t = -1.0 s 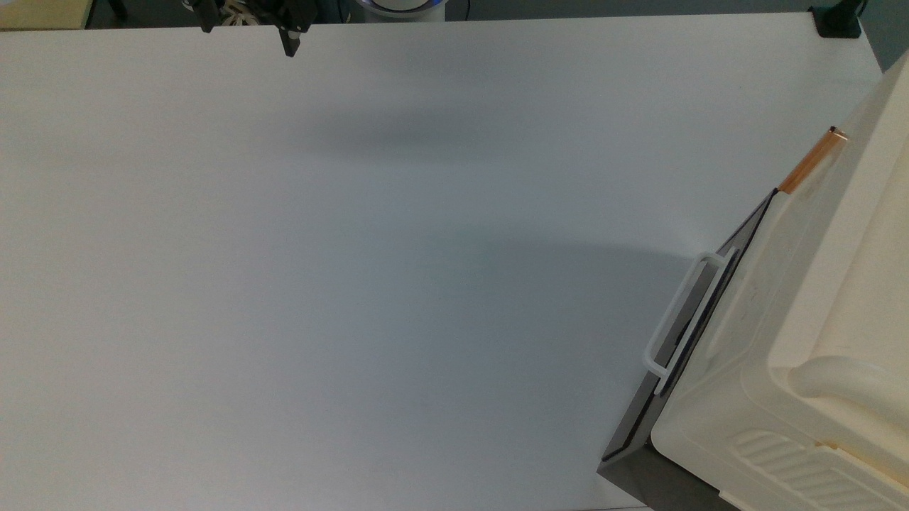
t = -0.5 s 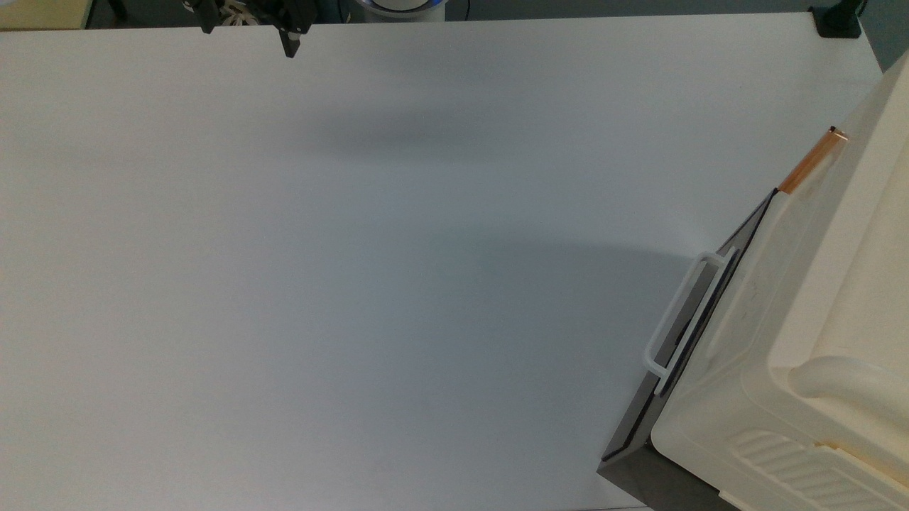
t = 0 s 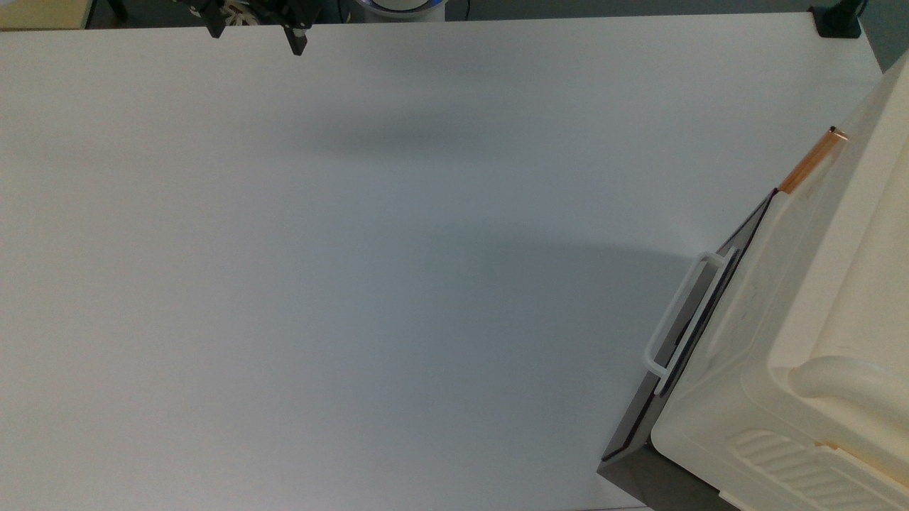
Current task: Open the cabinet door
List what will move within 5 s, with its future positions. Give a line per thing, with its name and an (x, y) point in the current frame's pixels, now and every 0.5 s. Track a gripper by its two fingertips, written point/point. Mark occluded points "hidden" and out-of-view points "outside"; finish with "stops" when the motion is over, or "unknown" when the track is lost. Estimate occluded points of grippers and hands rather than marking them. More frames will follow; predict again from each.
cream cabinet door with copper handle: (767, 260) (767, 260) (767, 260) (767, 260) (767, 260) (767, 260) (769, 262) (773, 265) (774, 265) (762, 259) (708, 247)
gripper: (225, 37)/(300, 53) (234, 42)/(312, 50) (339, 86)/(424, 72) (530, 159)/(609, 123) (706, 149)/(766, 106) (777, 163)/(808, 136) (786, 181)/(817, 156) (813, 168)/(825, 157) (816, 165)/(826, 158) (797, 156)/(807, 148) (647, 134)/(656, 129)

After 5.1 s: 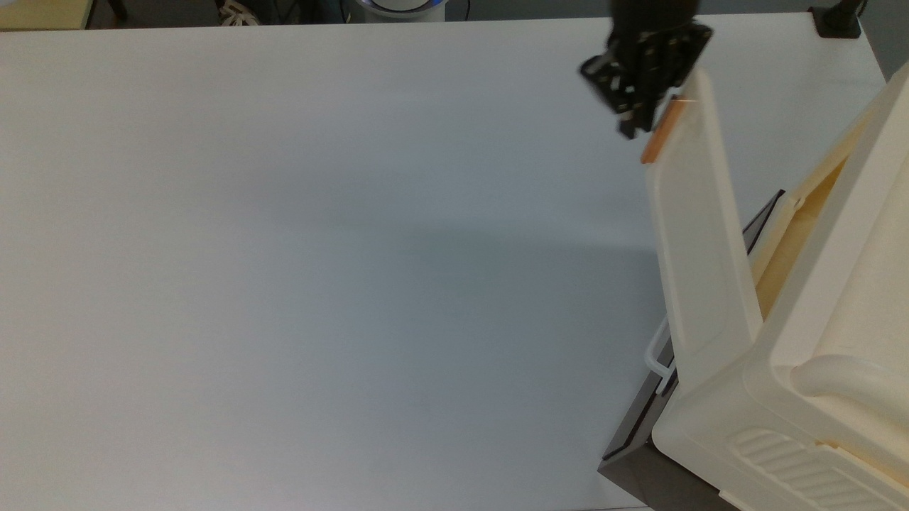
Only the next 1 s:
cream cabinet door with copper handle: (702, 246) (653, 251) (625, 268)
gripper: (630, 137)/(643, 131) (404, 125)/(480, 114) (199, 35)/(283, 50)

